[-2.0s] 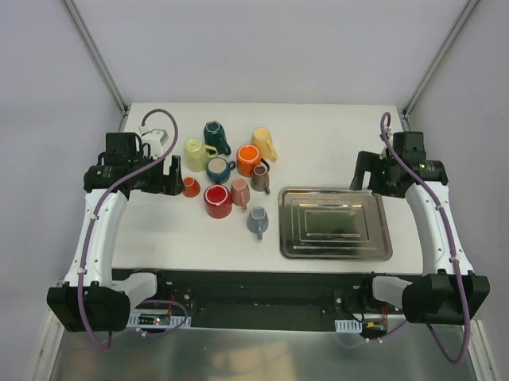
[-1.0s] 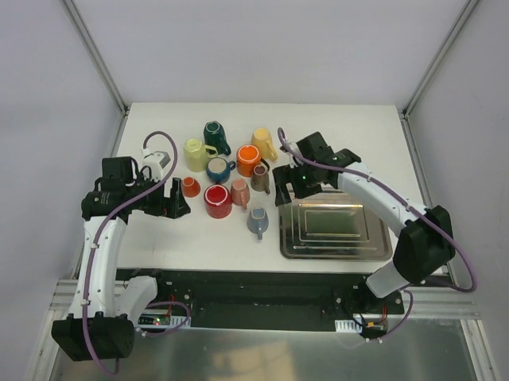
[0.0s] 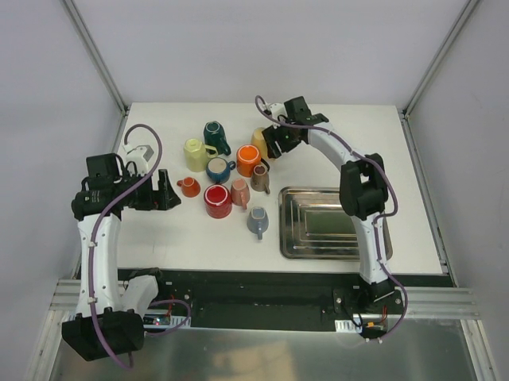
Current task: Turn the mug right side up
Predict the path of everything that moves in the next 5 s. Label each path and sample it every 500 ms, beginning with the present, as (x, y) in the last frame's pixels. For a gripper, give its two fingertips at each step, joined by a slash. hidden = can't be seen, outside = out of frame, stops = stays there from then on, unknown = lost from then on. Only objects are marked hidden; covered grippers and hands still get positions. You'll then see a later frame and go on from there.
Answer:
yellow mug: (264, 144) (264, 143) (267, 140) (277, 133) (283, 132) (277, 153) (275, 163) (275, 176) (283, 194) (285, 201) (288, 200)
robot's left gripper: (156, 199)/(179, 199) (157, 197)/(179, 198) (158, 199)/(179, 199) (171, 171)/(190, 182) (215, 147)/(227, 174) (245, 144)/(254, 167) (262, 149)/(263, 151) (268, 166)/(269, 169) (283, 182)/(283, 185) (290, 190)/(288, 193) (295, 187)/(293, 189)
robot's right gripper: (270, 156)/(282, 148) (272, 159)/(278, 153) (274, 153)/(275, 152) (294, 138)/(297, 137) (292, 147)/(293, 148) (288, 162)/(288, 165) (284, 173)/(284, 176) (331, 151)/(330, 167) (368, 161)/(383, 174) (376, 166)/(389, 182) (373, 172)/(383, 190)

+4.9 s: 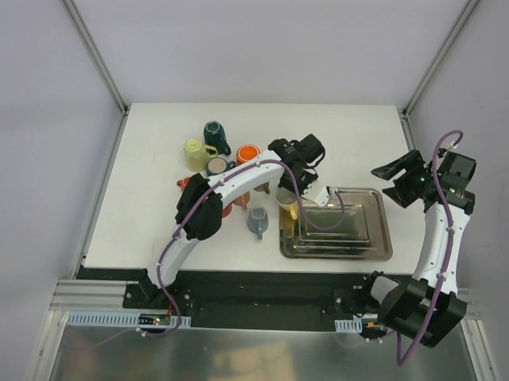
robot's left gripper: (294, 187)/(293, 190) (302, 181)/(291, 195) (307, 174)/(296, 193) (257, 137)/(275, 169) (213, 161)/(235, 185) (182, 181)/(207, 199) (180, 155)/(203, 171) (173, 150)/(199, 160) (167, 158)/(194, 169) (176, 149)/(201, 157) (185, 139)/(210, 144)
robot's right gripper: (374, 171)/(384, 189) (373, 170)/(382, 188) (374, 169)/(383, 187) (349, 178)/(365, 185) (307, 200)/(322, 197) (300, 183)/(317, 184) (294, 169)/(312, 171) (295, 192)/(313, 190) (294, 201)/(312, 196) (298, 197)/(317, 189) (293, 167)/(311, 157)

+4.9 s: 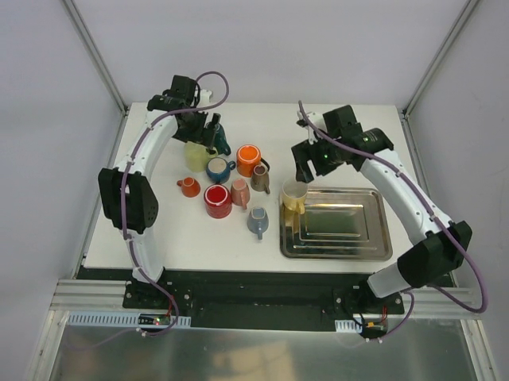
orange mug with black handle: (250, 160) (250, 160) (250, 160) (249, 160) (248, 159) (253, 154) (247, 144) (242, 143) stops
robot's left gripper: (188, 140)/(212, 147) (173, 150)/(199, 156) (163, 158)/(190, 169) (160, 159)/(186, 170) (157, 159)/(184, 169) (163, 159)/(187, 170) (182, 150)/(202, 169) (201, 142)/(216, 160) (208, 139)/(220, 152) (210, 132)/(228, 154) (226, 142)/(232, 148)
robot's right gripper: (298, 179)/(317, 168) (278, 159)/(287, 152) (267, 159)/(274, 152) (263, 164)/(269, 156) (260, 168)/(262, 166) (263, 164)/(265, 162) (258, 146)/(259, 146) (249, 155)/(249, 157) stops

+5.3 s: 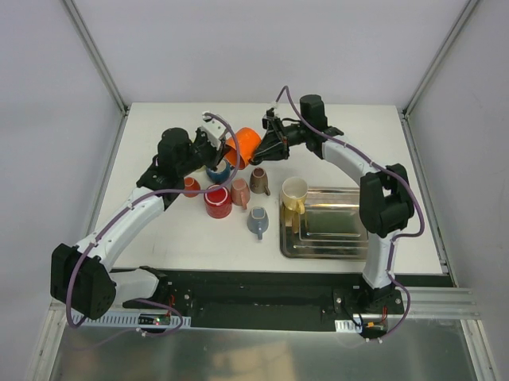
orange mug with black handle: (244, 148) (240, 160) (235, 175) (233, 185) (236, 184) (237, 184) (236, 185) (236, 183) (242, 173) (289, 155) (328, 168)
robot's left gripper: (228, 144)/(230, 146) (234, 146)/(236, 147) (226, 160)/(227, 162) (218, 182)/(219, 184) (223, 182)/(225, 184) (224, 183)/(226, 184) (225, 184)/(227, 184) (226, 183)/(228, 184) (213, 162)/(234, 167) (200, 151)/(224, 151) (204, 164)/(227, 163)
robot's right gripper: (253, 156)/(253, 159) (256, 158)/(257, 163) (269, 134)/(271, 150) (293, 115)/(308, 122) (268, 187)/(278, 164) (263, 191)/(264, 168) (255, 194)/(254, 182) (255, 189)/(255, 180) (257, 177)/(257, 173) (310, 159)/(313, 156) (336, 195)/(340, 194)

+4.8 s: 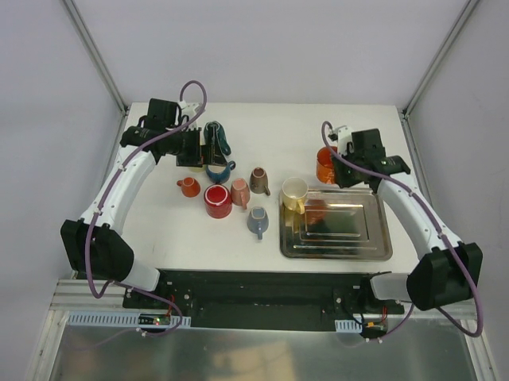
orange mug with black handle: (329, 165) (326, 175) (322, 185) (319, 194) stops
dark green mug: (216, 138) (216, 138) (216, 138) (216, 138) (216, 138) (216, 138) (216, 138) (216, 138) (216, 138) (230, 139) (257, 140)
robot's left gripper: (203, 164)/(227, 163) (209, 163)/(230, 161) (208, 163)/(229, 161) (207, 164)/(228, 162) (207, 164)/(228, 162) (201, 157)/(224, 158) (172, 124)/(198, 126) (177, 135)/(202, 136) (196, 133)/(217, 135) (213, 131)/(234, 133) (246, 131)/(267, 139)
robot's right gripper: (337, 180)/(341, 178) (333, 203)/(337, 203) (324, 205)/(328, 205) (320, 207)/(325, 207) (317, 207)/(331, 207) (334, 187)/(351, 192) (338, 173)/(354, 179) (336, 175)/(351, 182) (330, 168)/(345, 173) (318, 156)/(334, 161) (308, 149)/(323, 152)

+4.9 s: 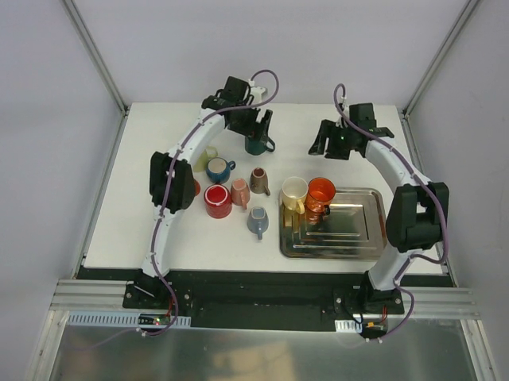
dark green mug: (257, 140) (258, 139) (260, 139) (257, 140) (255, 139) (255, 139) (252, 138) (248, 138) (245, 139) (234, 164) (213, 209)
robot's left gripper: (245, 132)/(266, 140) (179, 116)/(204, 116) (171, 136)/(197, 141) (175, 157)/(200, 158) (178, 169)/(202, 169) (174, 168)/(199, 172) (193, 142)/(211, 163) (217, 123)/(230, 148) (233, 130)/(237, 138) (230, 139)/(231, 142) (202, 201)/(204, 204)
robot's right gripper: (310, 152)/(325, 155) (293, 141)/(305, 135) (269, 150)/(281, 141) (265, 156)/(271, 149) (264, 152)/(269, 147) (263, 150)/(266, 147) (261, 136)/(264, 136) (254, 152)/(254, 154) (253, 151)/(253, 153) (258, 145)/(259, 153) (279, 155)/(288, 149)

